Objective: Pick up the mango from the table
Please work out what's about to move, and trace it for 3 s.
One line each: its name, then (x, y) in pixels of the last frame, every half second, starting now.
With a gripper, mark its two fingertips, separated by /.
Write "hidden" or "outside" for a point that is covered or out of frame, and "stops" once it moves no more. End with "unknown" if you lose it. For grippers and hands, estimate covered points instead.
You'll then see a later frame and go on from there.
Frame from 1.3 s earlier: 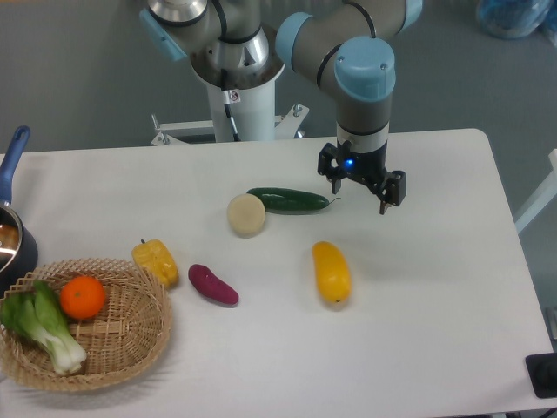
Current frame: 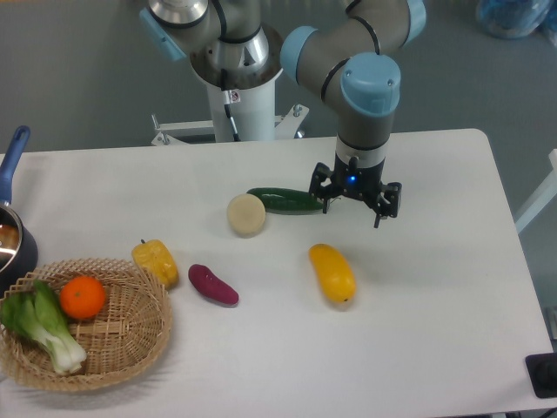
yellow mango: (332, 273) (334, 274) (335, 275) (338, 273) (348, 262) (358, 251) (366, 242)
black robot gripper: (325, 212)/(376, 227) (321, 234)/(372, 243) (318, 256)/(368, 258) (317, 271)/(366, 268) (327, 262)/(373, 259) (337, 253)/(380, 251) (345, 246)/(386, 244)

